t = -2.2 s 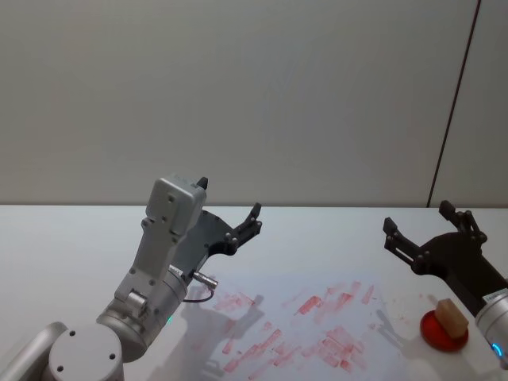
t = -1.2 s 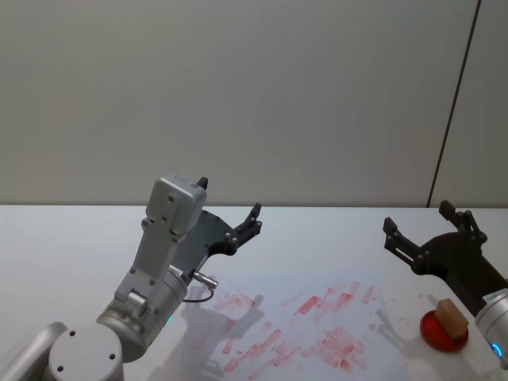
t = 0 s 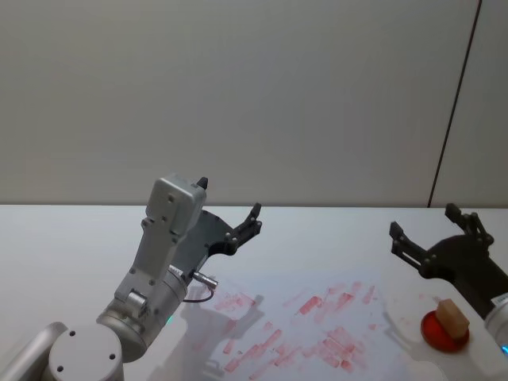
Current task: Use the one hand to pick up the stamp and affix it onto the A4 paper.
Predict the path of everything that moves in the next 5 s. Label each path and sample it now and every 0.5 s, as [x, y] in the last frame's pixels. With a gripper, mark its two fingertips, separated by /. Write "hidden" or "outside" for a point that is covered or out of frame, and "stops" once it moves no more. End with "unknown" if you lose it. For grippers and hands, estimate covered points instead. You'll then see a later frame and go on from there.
robot's right gripper: [396, 228]/[448, 209] [421, 257]/[472, 236] [429, 297]/[476, 277] [420, 313]/[465, 294] [412, 315]/[456, 296] [411, 316]/[454, 296] [410, 317]/[453, 297] [412, 301]/[456, 280] [416, 299]/[460, 278] [421, 320]/[464, 299] [423, 326]/[466, 306]

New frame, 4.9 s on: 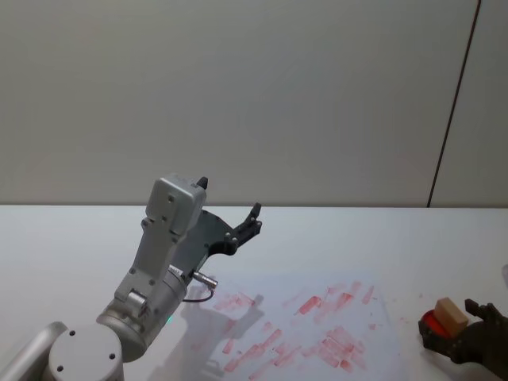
tan rectangular stamp: [451, 318] [452, 318] [452, 319] [446, 313] [431, 291] [391, 283] [351, 308] [336, 310] [336, 289] [336, 268] [377, 256]
white A4 paper with red marks: [290, 328] [290, 328] [290, 328] [290, 328] [290, 328] [290, 328] [290, 328] [287, 326] [283, 323] [279, 320] [279, 320]
robot's right gripper: [423, 326]/[467, 305] [425, 325]/[461, 307] [435, 320]/[451, 313] [437, 317]/[447, 312] [422, 288]/[432, 283] [380, 274]/[389, 267] [340, 308]/[347, 299] [318, 329]/[324, 320] [314, 326]/[320, 317] [326, 268]/[333, 261] [370, 252]/[379, 245]

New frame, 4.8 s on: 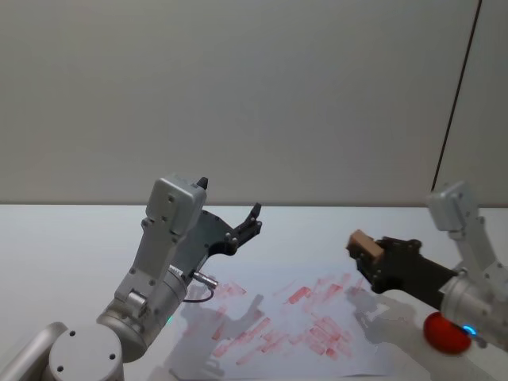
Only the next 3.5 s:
tan rectangular stamp: [365, 250] [401, 267] [421, 286] [434, 305] [438, 317] stops
robot's right gripper: [354, 249]/[363, 242] [393, 264]/[402, 258] [412, 284]/[421, 278] [424, 305]/[434, 299] [425, 316]/[437, 308] [416, 325]/[446, 304] [407, 312]/[446, 285] [394, 267]/[435, 241]

